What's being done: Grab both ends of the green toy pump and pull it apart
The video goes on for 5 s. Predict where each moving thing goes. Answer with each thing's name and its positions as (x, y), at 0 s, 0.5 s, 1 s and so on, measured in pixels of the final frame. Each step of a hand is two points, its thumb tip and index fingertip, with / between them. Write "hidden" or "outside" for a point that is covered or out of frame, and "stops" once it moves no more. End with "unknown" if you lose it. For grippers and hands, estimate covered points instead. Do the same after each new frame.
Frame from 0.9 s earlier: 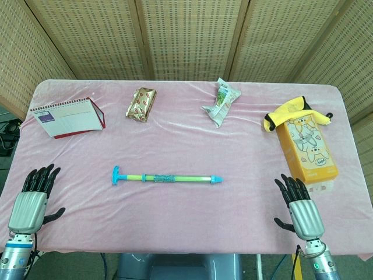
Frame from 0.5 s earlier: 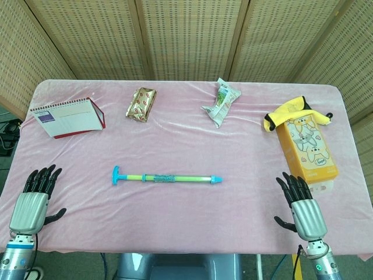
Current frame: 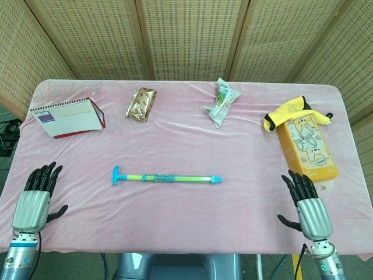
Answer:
green and blue toy pump: (167, 178) (167, 178) (167, 178) (167, 179) (165, 178) (156, 168) (152, 166) (152, 167) (153, 170) (152, 173) (150, 175)
left robot hand: (67, 206)/(62, 166) (90, 189)/(89, 164) (114, 179)/(117, 165) (130, 182)/(133, 171) (128, 180)/(130, 171) (117, 169)/(117, 163) (112, 167)/(112, 161) (111, 168)/(111, 162) (112, 171)/(112, 165) (111, 174)/(112, 168) (109, 175)/(109, 169)
right robot hand: (279, 216)/(283, 176) (280, 215)/(285, 175) (282, 214)/(289, 173) (285, 212)/(292, 171) (283, 213)/(291, 172) (275, 213)/(282, 171) (244, 203)/(245, 174) (224, 192)/(222, 173) (214, 191)/(212, 174) (206, 195)/(204, 176) (200, 190)/(199, 171)

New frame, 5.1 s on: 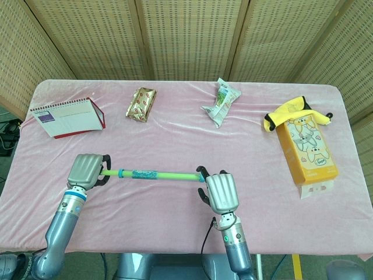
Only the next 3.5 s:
green and blue toy pump: (149, 175) (151, 176) (155, 175) (163, 173) (168, 171) (163, 169) (160, 162) (160, 162)
left robot hand: (108, 175)/(109, 169) (110, 176)/(111, 169) (109, 176)/(109, 170) (101, 177)/(101, 171) (91, 177)/(90, 171) (85, 178)/(85, 165) (87, 185)/(87, 147) (81, 188)/(79, 149)
right robot hand: (199, 189)/(198, 170) (203, 185)/(202, 174) (212, 181)/(211, 170) (234, 177)/(235, 167) (256, 173)/(258, 163) (265, 173)/(268, 159) (268, 185)/(274, 150) (276, 190)/(285, 154)

